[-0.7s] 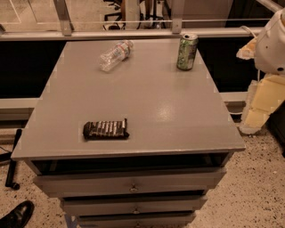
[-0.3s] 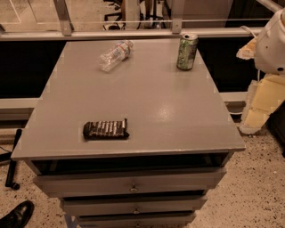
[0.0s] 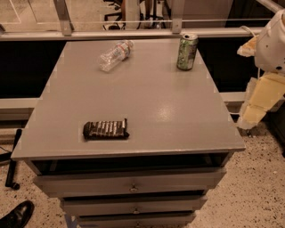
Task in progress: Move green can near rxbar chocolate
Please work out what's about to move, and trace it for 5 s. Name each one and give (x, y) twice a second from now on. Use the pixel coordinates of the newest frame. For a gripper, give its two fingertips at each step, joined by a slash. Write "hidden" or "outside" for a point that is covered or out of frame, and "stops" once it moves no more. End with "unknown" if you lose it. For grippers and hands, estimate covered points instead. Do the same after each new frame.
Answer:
green soda can: (187, 52) (187, 52) (187, 52) (187, 52) (187, 52) (187, 52) (187, 51) (187, 47) (184, 41) (182, 38) (177, 37)
robot gripper with yellow fingers: (243, 126)/(238, 52) (233, 102)/(242, 40) (218, 83)/(236, 32) (204, 70)/(228, 27) (195, 61)/(224, 25) (186, 60)/(215, 31) (181, 57)/(201, 37) (178, 51)/(189, 39) (175, 46)/(186, 33) (173, 43)/(185, 29) (168, 43)/(180, 28)

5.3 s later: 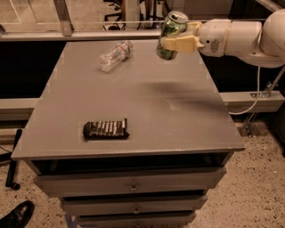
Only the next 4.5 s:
green soda can: (171, 36) (148, 45) (135, 62) (133, 78) (133, 92) (130, 96) (128, 98) stops
robot gripper with yellow fingers: (162, 42)/(175, 28) (139, 53)/(153, 36) (126, 72)/(138, 52) (124, 87)/(135, 67) (124, 100)/(134, 79) (120, 105)/(132, 84) (119, 106)/(130, 85) (120, 110)/(134, 82) (126, 121)/(147, 73) (141, 115)/(161, 66)

